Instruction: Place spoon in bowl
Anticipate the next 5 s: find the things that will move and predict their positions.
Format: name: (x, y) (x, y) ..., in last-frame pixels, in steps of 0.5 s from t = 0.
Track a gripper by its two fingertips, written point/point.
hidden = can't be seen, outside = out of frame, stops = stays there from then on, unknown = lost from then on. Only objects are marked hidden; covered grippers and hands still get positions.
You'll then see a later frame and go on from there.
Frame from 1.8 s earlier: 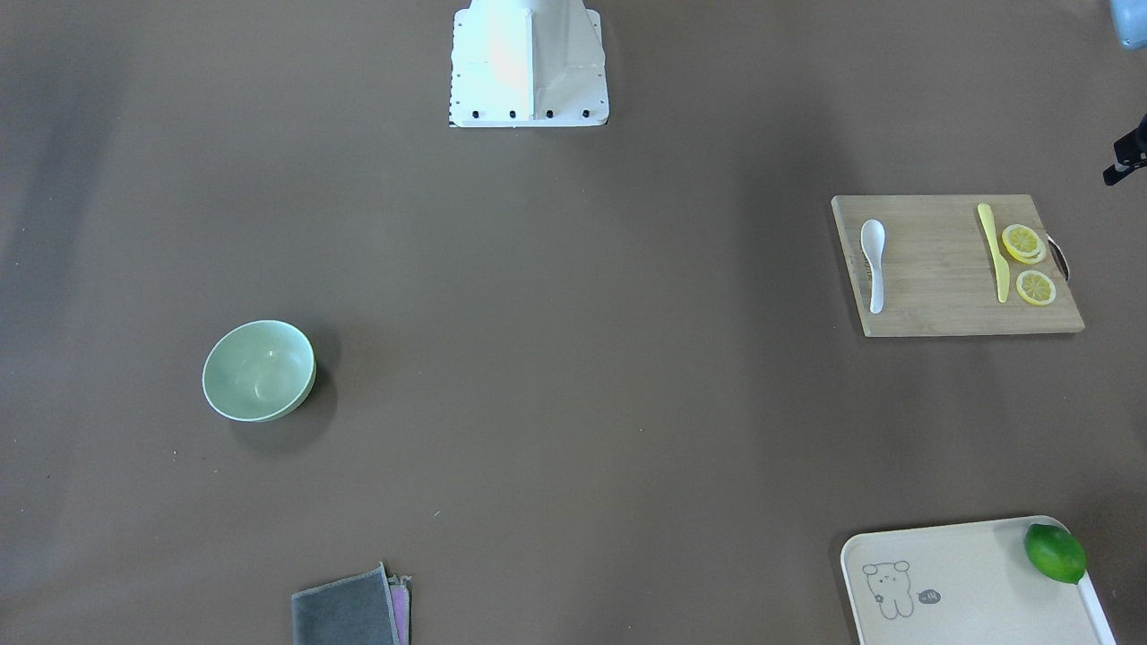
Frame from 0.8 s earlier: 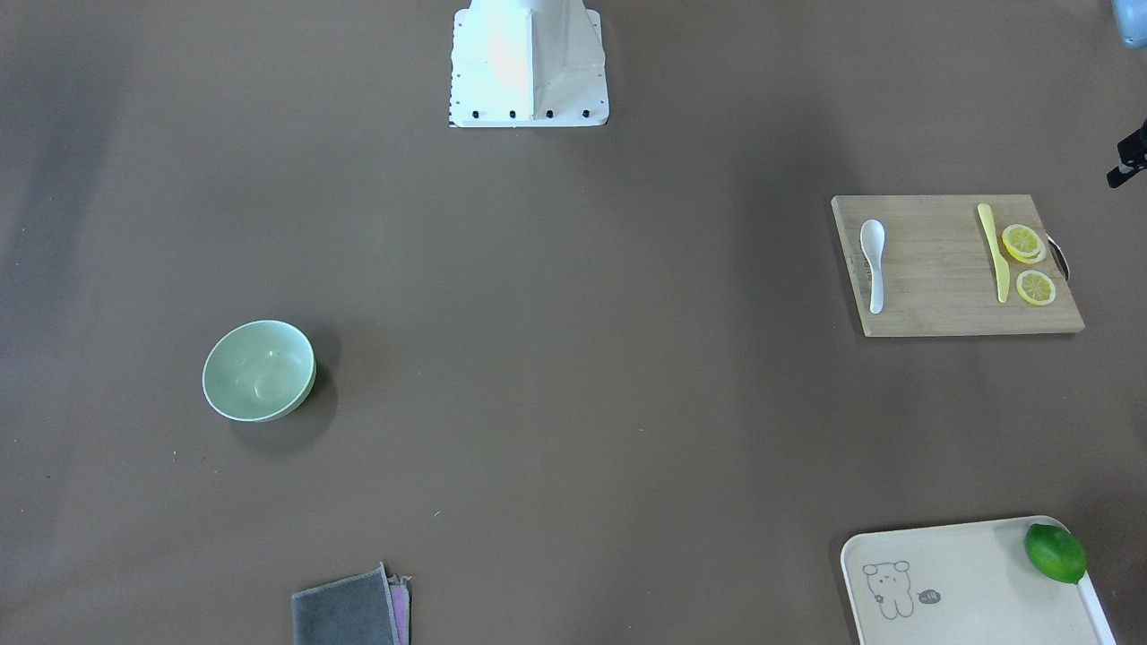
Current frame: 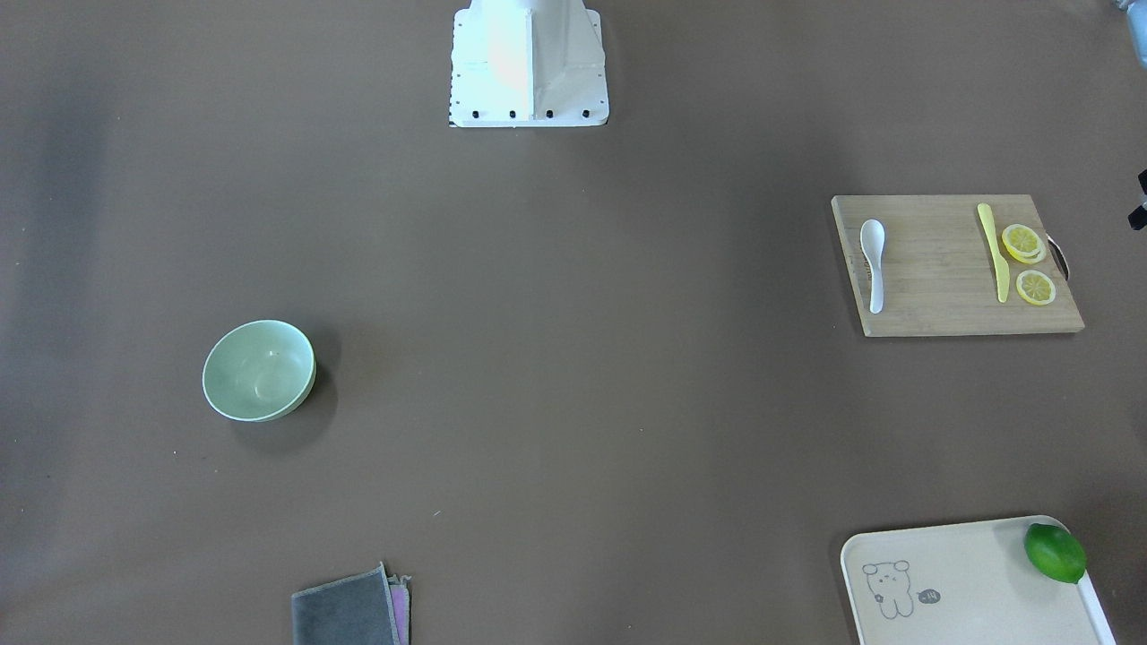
light green bowl: (260, 371) (260, 371) (260, 371) (266, 369) (277, 366) (352, 351) (446, 325) (525, 303) stops
robot's left gripper: outside/(1134, 226) outside/(1135, 229) outside/(1135, 229) outside/(1135, 229) outside/(1135, 229) outside/(1135, 229) outside/(1135, 229) outside/(1135, 229) outside/(1119, 228) (1090, 235)/(1031, 227) (1001, 251)/(944, 246)
robot's right gripper: outside (38, 300)/outside (203, 334)/(165, 327) (241, 347)/(209, 340) (248, 350)/(233, 346) (319, 333)/(317, 332) (451, 280)/(448, 279) (495, 280)/(485, 275) (416, 274)/(363, 257) (96, 279)/(4, 274) outside

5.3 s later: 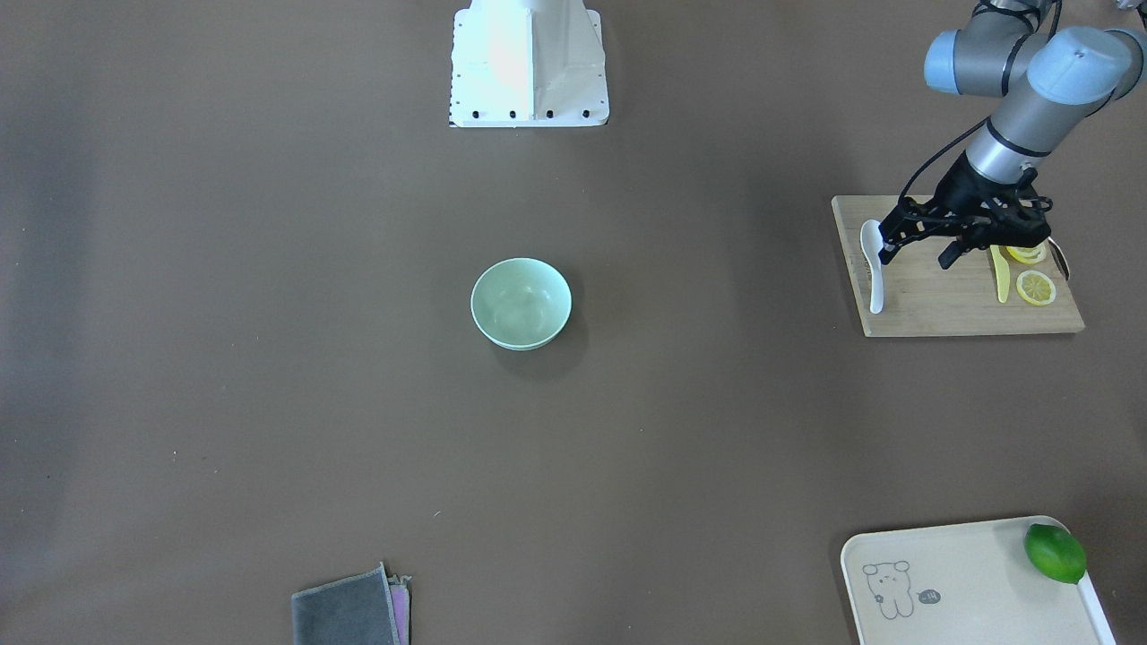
white soup spoon: (875, 262) (875, 262) (875, 262) (845, 263) (752, 270) (631, 284) (592, 297) (553, 310) (538, 315) stops
robot's left gripper: (941, 265)/(885, 261) (906, 285)/(856, 280) (887, 288)/(865, 286) (872, 286)/(862, 285) (770, 297)/(760, 296) (615, 307)/(605, 308) (569, 307)/(555, 309) (674, 269)/(612, 273) (942, 245)/(868, 239) outside/(1131, 207) outside

